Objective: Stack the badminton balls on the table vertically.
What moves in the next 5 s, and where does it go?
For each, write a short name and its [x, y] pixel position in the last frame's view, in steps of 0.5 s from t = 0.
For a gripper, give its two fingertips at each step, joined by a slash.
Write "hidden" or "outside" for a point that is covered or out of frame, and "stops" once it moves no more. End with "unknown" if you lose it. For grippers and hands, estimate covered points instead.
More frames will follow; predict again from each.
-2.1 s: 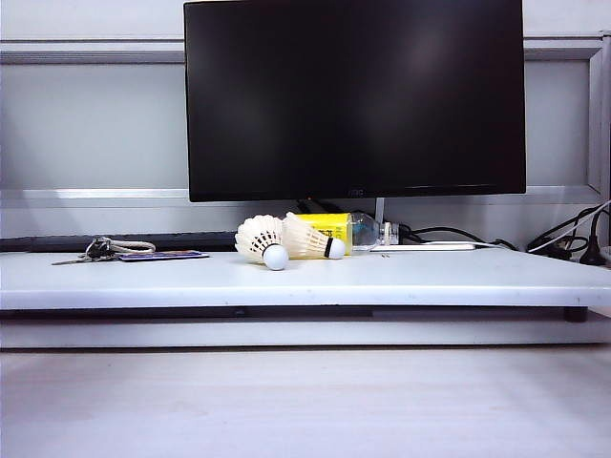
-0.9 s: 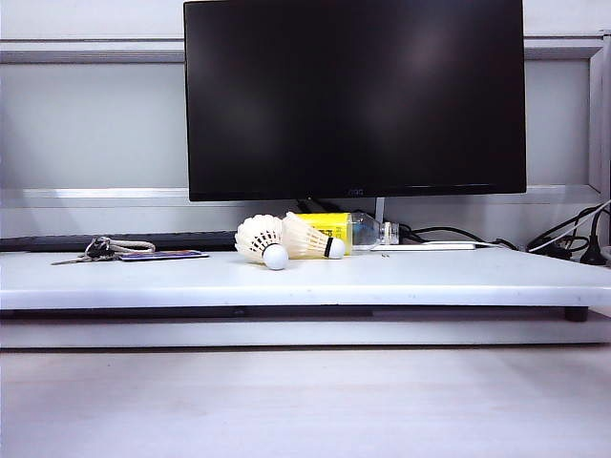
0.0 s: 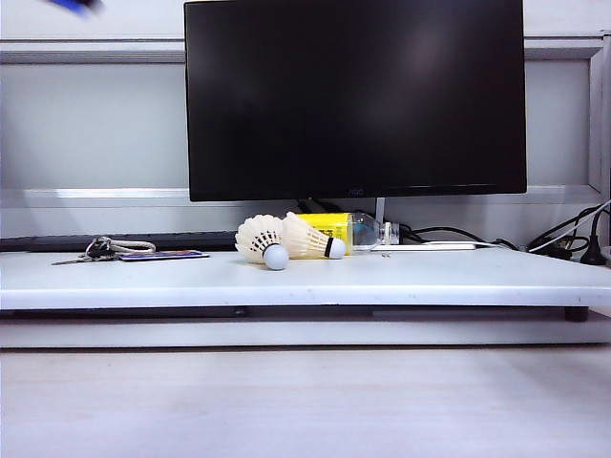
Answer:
robot's left gripper: [103, 10]/[112, 6] [190, 147]/[184, 163] [252, 132]/[255, 147] [277, 174]/[256, 198] [297, 169]/[275, 191] [309, 141]/[289, 161] [306, 187]/[286, 204] [324, 192]/[305, 210] [323, 176]/[311, 194] [296, 201]/[295, 210] [266, 206]/[281, 206]

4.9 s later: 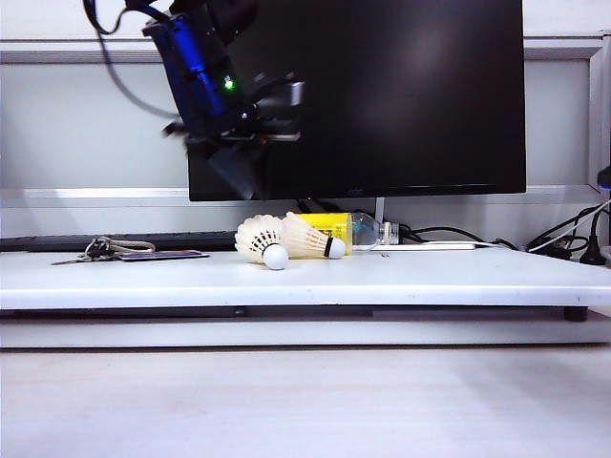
robot's left gripper: [269, 199]/[283, 200] [273, 233]/[323, 225] [260, 229]/[312, 222] [265, 250]/[318, 243] [269, 247]/[319, 241] [265, 258]/[314, 252] [276, 254]/[305, 251] [279, 262]/[314, 261] [274, 260]/[308, 260] [274, 260]/[301, 261] [276, 260]/[298, 260]

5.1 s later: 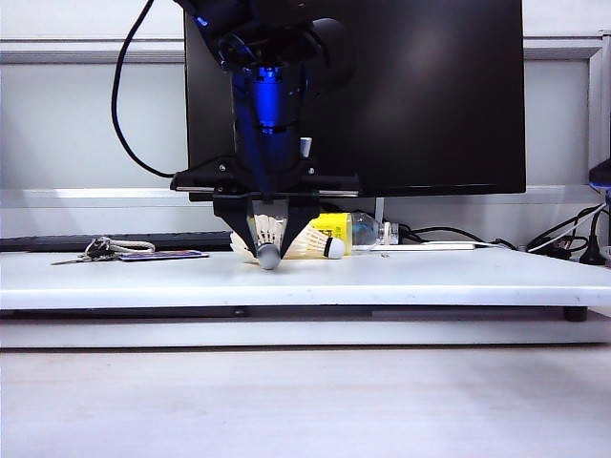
white feather shuttlecock with black band: [259, 241] [259, 241] [258, 241] [258, 241] [258, 241] [258, 241] [257, 241] [255, 241] [262, 189] [231, 195] [215, 153]
robot's left gripper: [275, 260]/[297, 260] [275, 258]/[292, 259] [266, 238]/[299, 239] [262, 240]/[302, 238] [260, 253]/[299, 252] [259, 263]/[297, 263] [264, 269]/[289, 270] [260, 270]/[283, 271] [246, 207]/[268, 213] [194, 215]/[216, 217] [181, 144]/[202, 142]
robot's right gripper: [606, 177]/outside [601, 176]/outside [600, 175]/outside [600, 175]/outside [595, 174]/[609, 193] stops

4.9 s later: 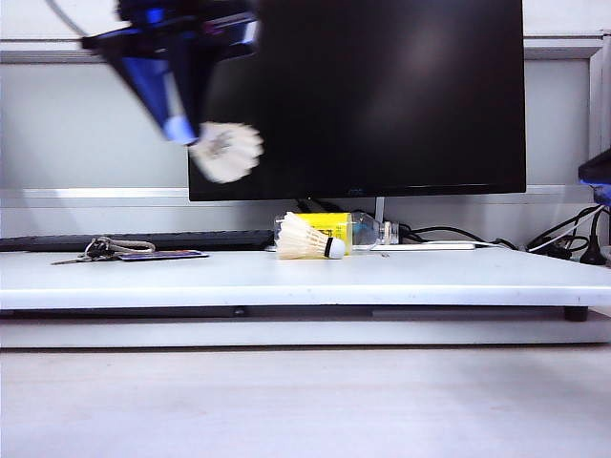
white feather shuttlecock with black band: [218, 149] [195, 185] [201, 200] [209, 214] [204, 244] [203, 252] stops
robot's left gripper: [195, 142]/[215, 139] [160, 173]/[180, 172] [164, 195]/[186, 193] [183, 199]/[204, 198] [176, 197]/[201, 198] [166, 202]/[197, 199] [205, 196]/[241, 195] [187, 35]/[224, 36] outside outside outside
robot's right gripper: [595, 174]/[609, 194] [595, 174]/[609, 194] [595, 174]/[609, 194] [595, 174]/[609, 194] [596, 175]/[609, 194] [596, 175]/[609, 194] [604, 180]/outside [604, 179]/outside [592, 153]/outside [573, 63]/[598, 99] [470, 48]/[491, 74]

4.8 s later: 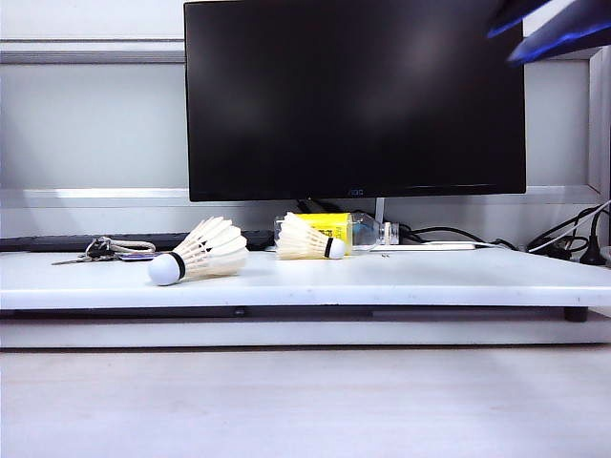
robot's left gripper: outside outside outside/[29, 107] outside/[25, 173] outside/[13, 202] outside outside outside outside outside outside
robot's right gripper: [491, 27]/[513, 57] [393, 72]/[410, 93] [288, 156]/[294, 156] [233, 182]/[233, 172] [187, 222]/[180, 197] [157, 225]/[153, 197] [153, 236]/[149, 210] [162, 246]/[149, 222] [155, 240]/[142, 215] [150, 246]/[130, 221] [162, 268]/[140, 245]

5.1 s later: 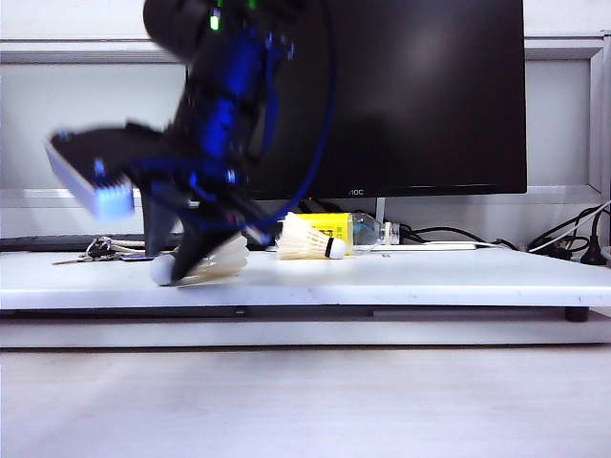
white feather shuttlecock with black band: [203, 252] [201, 251] [181, 226] [208, 212] [185, 209] [166, 187] [187, 215] [199, 233] stops
robot's right gripper: [163, 275]/[142, 251] [155, 275]/[141, 260] [128, 239]/[122, 222] [162, 186]/[175, 180] [156, 147]/[170, 150] [152, 128]/[167, 135] [187, 160]/[202, 167] [183, 189]/[198, 193] [175, 190]/[195, 196] [260, 122]/[285, 135] [321, 203]/[345, 213]

